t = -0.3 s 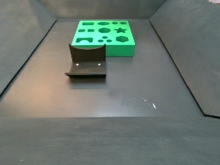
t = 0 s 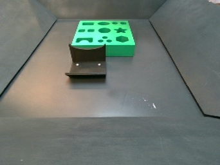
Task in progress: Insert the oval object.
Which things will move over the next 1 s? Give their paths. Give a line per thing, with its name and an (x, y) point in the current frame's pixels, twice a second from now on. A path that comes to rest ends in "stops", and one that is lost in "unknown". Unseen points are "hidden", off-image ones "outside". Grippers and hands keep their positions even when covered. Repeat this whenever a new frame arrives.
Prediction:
blue oval peg: hidden (111, 1) (104, 9)

